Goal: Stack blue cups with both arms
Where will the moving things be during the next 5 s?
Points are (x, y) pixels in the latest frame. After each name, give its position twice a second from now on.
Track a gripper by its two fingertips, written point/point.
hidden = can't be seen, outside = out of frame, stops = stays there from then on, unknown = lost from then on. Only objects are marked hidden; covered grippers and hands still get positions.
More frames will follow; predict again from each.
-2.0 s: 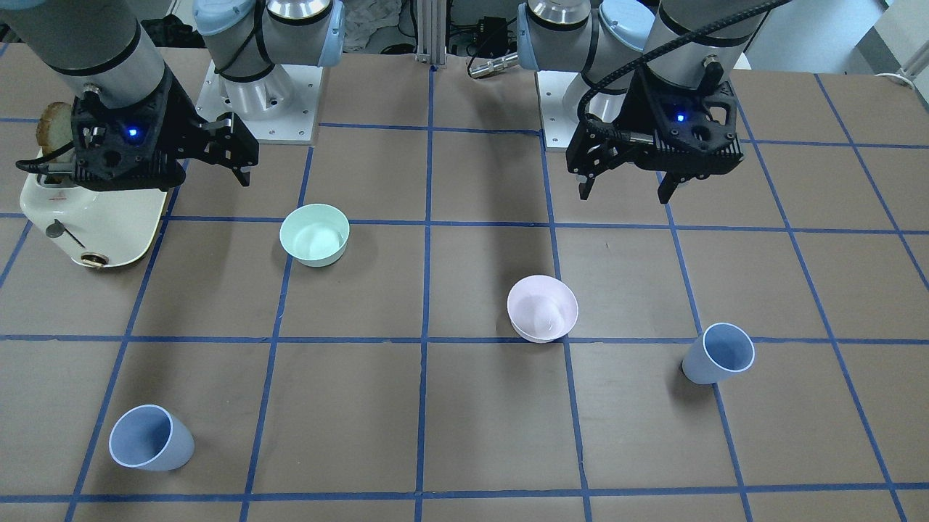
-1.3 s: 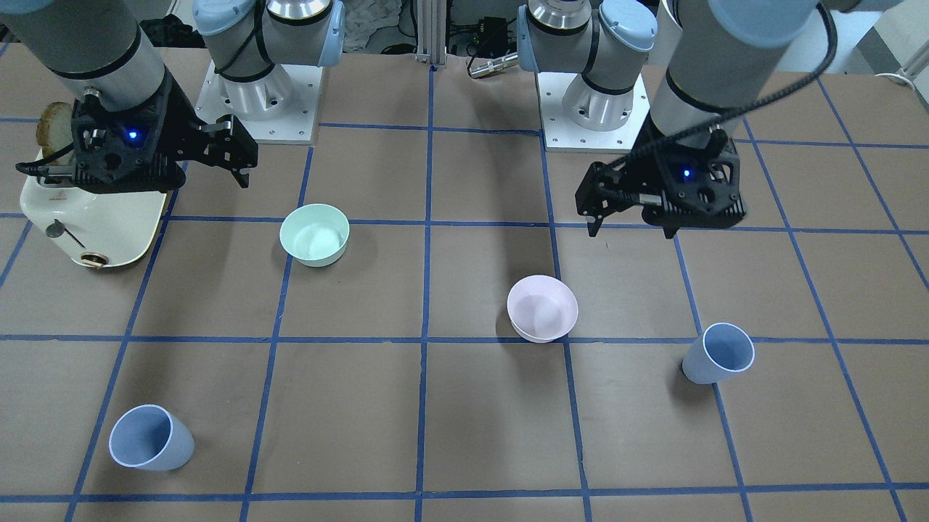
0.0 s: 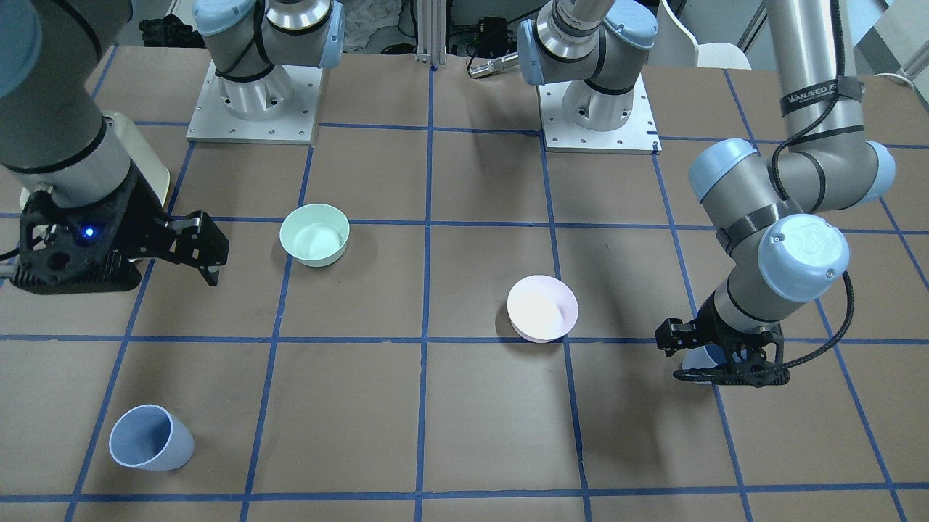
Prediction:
blue cup: (718, 354) (717, 358) (682, 375) (642, 394) (560, 401) (476, 407) (423, 410) (418, 410) stops
blue cup: (151, 438) (151, 438) (151, 438) (151, 438) (151, 435) (151, 432) (150, 415) (147, 378) (144, 340) (237, 336) (332, 341)
robot's left gripper: (722, 350)/(667, 350) (706, 359)/(689, 359) (703, 368)/(700, 368) (633, 393)/(630, 394) (499, 407)/(497, 408) (420, 413)/(417, 414) (398, 411)/(396, 412) (411, 407)/(382, 415) (449, 390)/(385, 405) (558, 312)/(483, 325) (636, 218)/(561, 227)
robot's right gripper: (212, 283)/(132, 287) (149, 358)/(64, 365) (133, 395)/(51, 407) (127, 423)/(51, 438) (147, 430)/(78, 444) (145, 434)/(100, 443) (125, 435)/(122, 435) (110, 403)/(106, 403) (107, 343)/(103, 344) (198, 333)/(194, 334) (309, 339)/(306, 339)

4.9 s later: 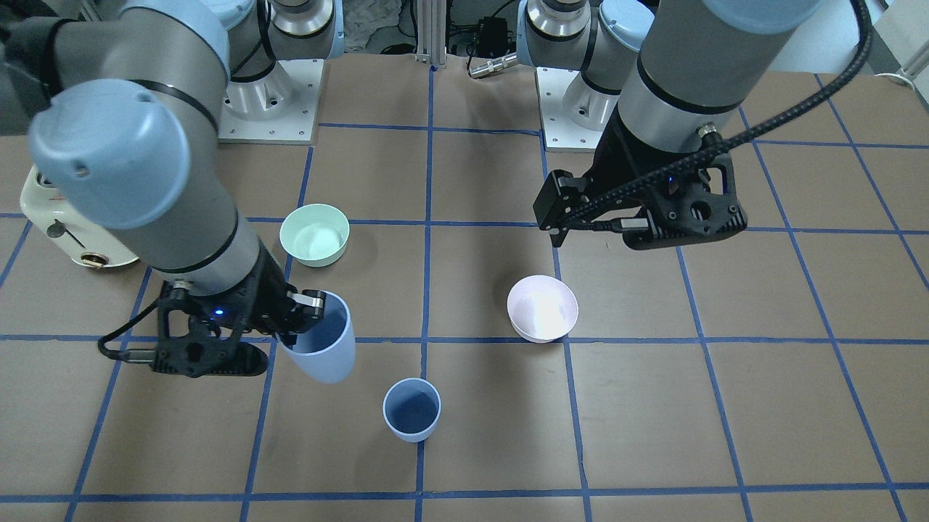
blue cup: (319, 336) (378, 356) (391, 373) (397, 386) (403, 388) (408, 390) (409, 395) stops
robot's left gripper: (630, 234)/(554, 245) (635, 208)/(564, 211) (657, 223)/(584, 219) stops
robot's right gripper: (288, 336)/(285, 336) (354, 353)/(351, 352) (365, 376)/(362, 376) (370, 383)/(366, 382) (373, 386)/(369, 386) (380, 385)/(377, 385) (380, 388)/(377, 387) (389, 392)/(370, 389) (392, 387)/(329, 381) (298, 332)/(224, 332) (249, 249)/(174, 251)

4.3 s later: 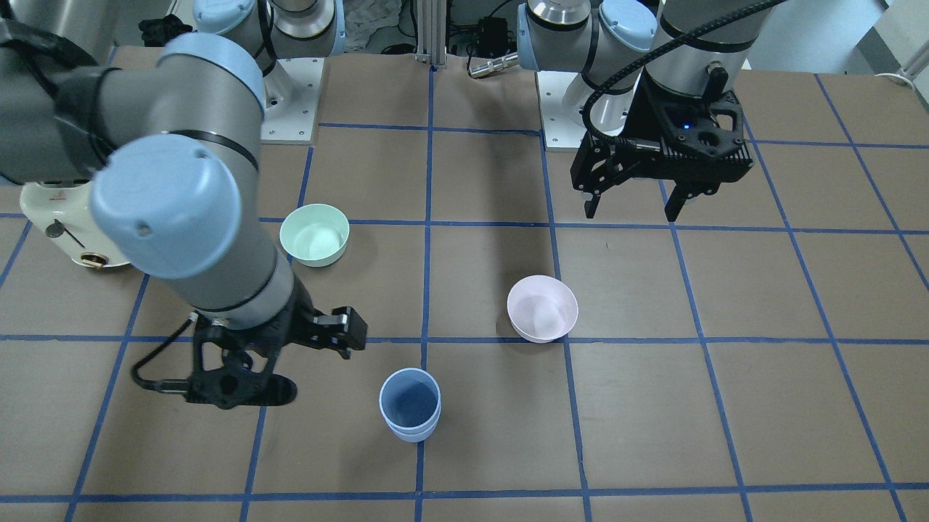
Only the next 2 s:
robot's right gripper: (347, 353)/(274, 351) (247, 278)/(171, 280) (260, 210)/(189, 212) (248, 199)/(176, 197) (263, 193)/(191, 190)

